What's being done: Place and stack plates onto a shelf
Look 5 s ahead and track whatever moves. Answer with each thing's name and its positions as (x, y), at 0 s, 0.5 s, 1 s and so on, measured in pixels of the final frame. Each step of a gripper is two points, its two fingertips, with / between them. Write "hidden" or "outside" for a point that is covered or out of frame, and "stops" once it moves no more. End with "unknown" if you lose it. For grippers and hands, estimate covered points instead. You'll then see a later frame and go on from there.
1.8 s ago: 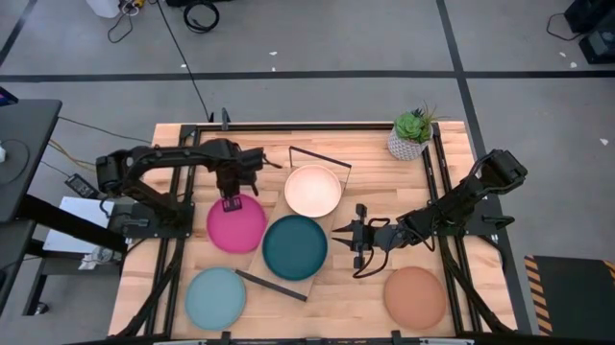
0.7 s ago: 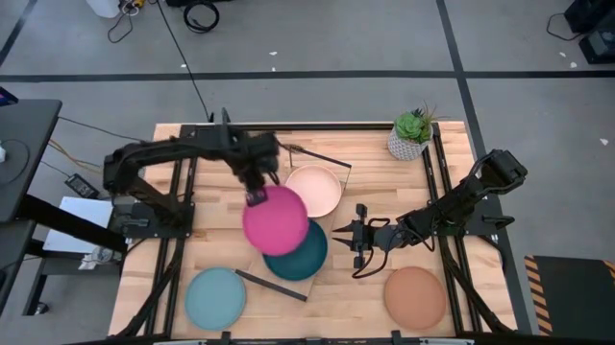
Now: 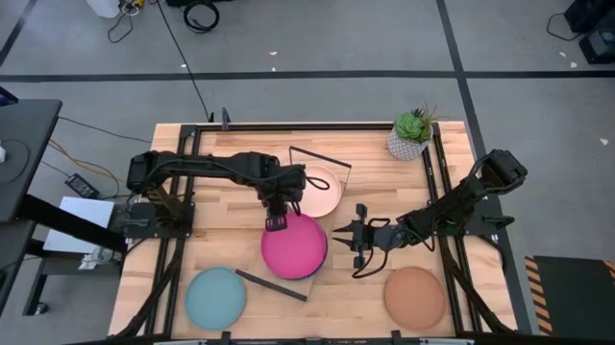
terracotta plate: (415, 298) (415, 298) (415, 298) (415, 298) (415, 298) (407, 294) (380, 268) (354, 228) (340, 219) (332, 218) (324, 214)
robot's left gripper: (283, 212)/(283, 216) (275, 215)/(275, 223) (268, 222)/(266, 231) (270, 224)/(267, 232) (266, 222)/(264, 230) (272, 222)/(269, 230) (289, 217)/(283, 226) (312, 223)/(304, 230) (318, 224)/(309, 228) (316, 223)/(311, 226) (311, 224)/(309, 226)
robot's right gripper: (332, 238)/(333, 232) (333, 238)/(334, 232) (336, 244)/(337, 239) (372, 262)/(372, 256) (398, 283)/(396, 271) (402, 270)/(402, 269) (386, 243)/(386, 242) (369, 208)/(370, 208) (352, 201)/(352, 201) (342, 200)/(342, 200) (347, 184)/(349, 181)

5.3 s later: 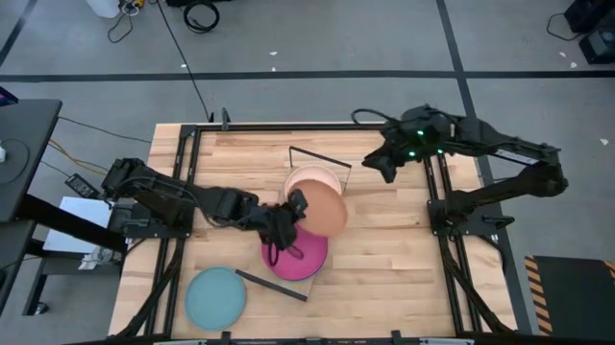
terracotta plate: (318, 208) (311, 190) stops
light blue plate: (215, 298) (215, 298) (215, 298) (215, 298) (215, 298) (215, 298) (214, 298) (215, 298) (215, 298) (214, 299) (206, 311)
robot's left gripper: (305, 215)/(303, 217) (304, 189)/(302, 192) (306, 189)/(304, 192) (310, 201)/(303, 212) (282, 220)/(276, 232) (234, 270)/(229, 281) (210, 264)/(211, 273) (217, 271)/(218, 276) (219, 261)/(220, 267) (215, 261)/(217, 269) (214, 269)/(214, 269)
robot's right gripper: (360, 166)/(363, 162) (360, 178)/(362, 173) (357, 183)/(360, 177) (357, 183)/(359, 178) (357, 194)/(359, 188) (354, 210)/(356, 203) (351, 211)/(352, 203) stops

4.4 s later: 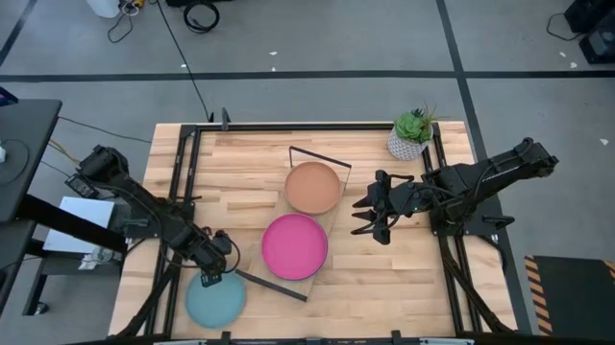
light blue plate: (215, 297) (207, 309) (202, 315) (255, 245) (294, 201) (305, 188) (311, 185) stops
robot's left gripper: (215, 261)/(217, 269) (215, 268)/(215, 268) (206, 291)/(206, 292) (255, 208)/(255, 209) (275, 182)/(276, 183) (284, 169)/(284, 170) (289, 165)/(292, 167) (279, 171)/(283, 178) (266, 182)/(268, 190) (247, 186)/(248, 194) (240, 186)/(241, 194)
robot's right gripper: (352, 215)/(353, 208) (352, 215)/(353, 208) (352, 215)/(353, 208) (352, 214)/(353, 206) (351, 211)/(352, 203) (351, 211)/(352, 203) (351, 211)/(352, 204) (351, 214)/(352, 207) (348, 223)/(348, 217) (366, 214)/(366, 211) (376, 209)/(376, 207)

